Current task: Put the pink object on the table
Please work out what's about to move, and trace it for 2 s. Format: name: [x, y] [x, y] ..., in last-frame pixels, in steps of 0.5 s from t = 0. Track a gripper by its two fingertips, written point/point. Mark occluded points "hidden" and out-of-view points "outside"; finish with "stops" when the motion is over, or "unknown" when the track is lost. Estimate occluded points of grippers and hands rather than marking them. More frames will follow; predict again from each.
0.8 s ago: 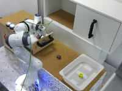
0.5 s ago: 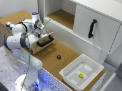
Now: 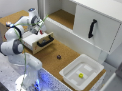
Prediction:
gripper: [43, 31]/[41, 30] [47, 32]/[45, 31] [52, 35]/[50, 34] [56, 39]/[54, 38] [61, 43]/[59, 42]

